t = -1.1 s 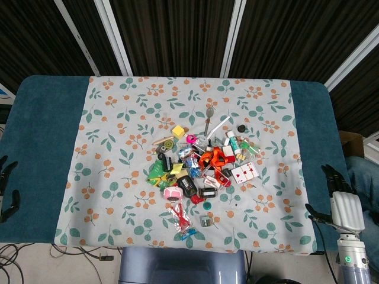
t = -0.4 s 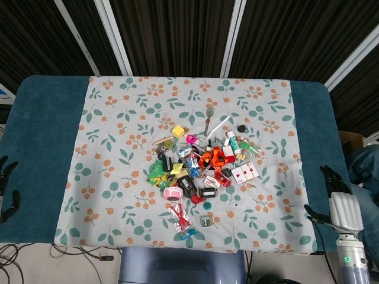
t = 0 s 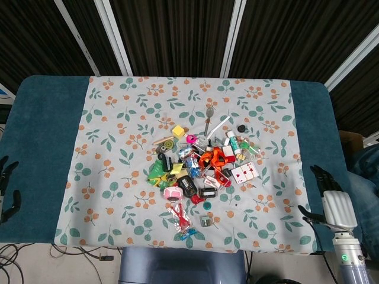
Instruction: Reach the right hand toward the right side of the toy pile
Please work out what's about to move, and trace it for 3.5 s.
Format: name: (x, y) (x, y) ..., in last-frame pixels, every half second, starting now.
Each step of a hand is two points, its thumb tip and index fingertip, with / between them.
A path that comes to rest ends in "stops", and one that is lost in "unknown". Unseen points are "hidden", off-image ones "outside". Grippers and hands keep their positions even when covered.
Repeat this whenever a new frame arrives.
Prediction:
white playing cards with red hearts: (245, 173) (245, 173) (245, 173) (245, 173) (245, 173) (244, 174) (245, 172) (249, 167)
right robot hand: (298, 206)/(311, 166) (273, 195)/(269, 158) (253, 186)/(242, 155) (251, 185)/(239, 159) (249, 184)/(237, 162) (245, 184)/(234, 165) (245, 182)/(237, 164) (248, 177)/(242, 158)

